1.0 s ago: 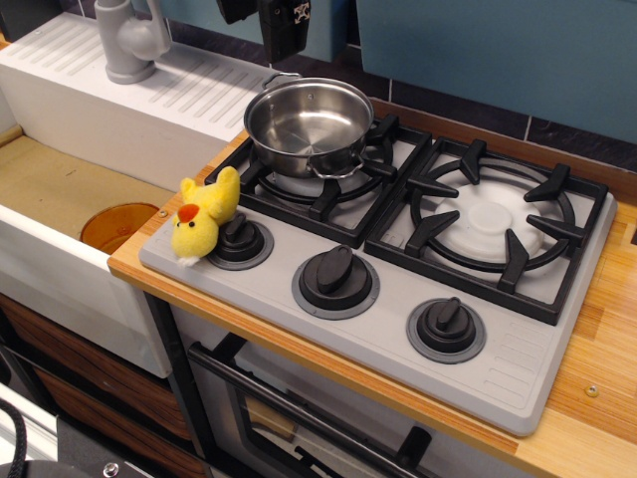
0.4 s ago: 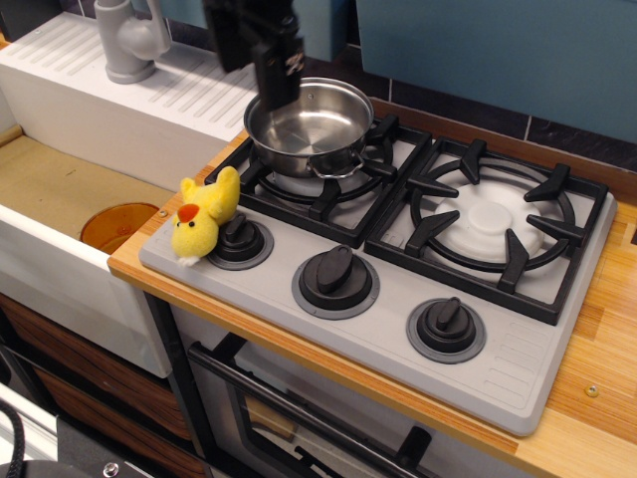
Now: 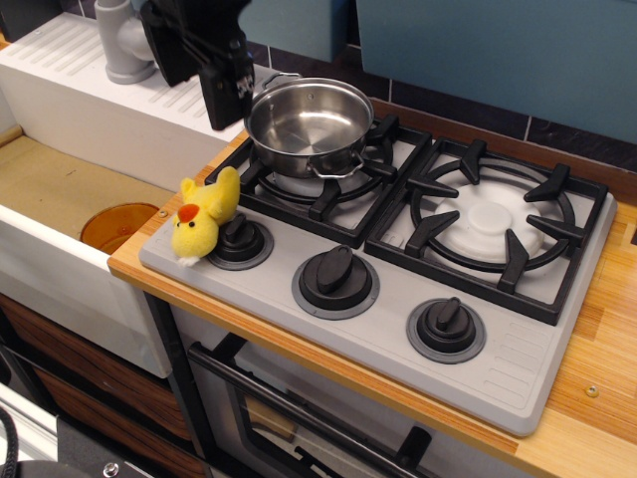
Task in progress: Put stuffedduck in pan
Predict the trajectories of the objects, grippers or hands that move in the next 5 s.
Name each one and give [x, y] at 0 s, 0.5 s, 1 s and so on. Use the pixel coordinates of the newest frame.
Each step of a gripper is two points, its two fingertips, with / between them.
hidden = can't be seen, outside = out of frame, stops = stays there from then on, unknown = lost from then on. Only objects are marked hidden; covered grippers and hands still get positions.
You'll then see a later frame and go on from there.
yellow stuffed duck: [206, 214] [206, 214] [207, 215] [208, 216] [209, 218] [199, 216] [174, 203] [172, 138] [228, 49] [290, 42] [315, 129]
black robot gripper: [179, 82]/[225, 126] [170, 148]/[215, 202] [173, 187]/[215, 241] [182, 208]/[219, 253] [191, 228]/[222, 265] [176, 229]/[205, 264] [140, 210]/[167, 242] [137, 142]/[164, 173] [193, 54]/[223, 84] [260, 47]/[292, 77] [277, 24]/[318, 69]

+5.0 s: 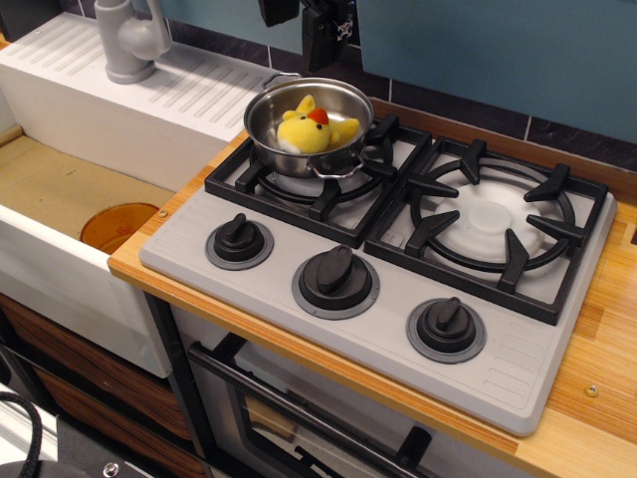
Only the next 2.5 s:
black robot gripper: [277, 24]/[318, 69] [277, 25]/[319, 69] [286, 18]/[327, 60] [274, 41]/[325, 78] [220, 79]/[277, 106] [204, 66]/[267, 87]

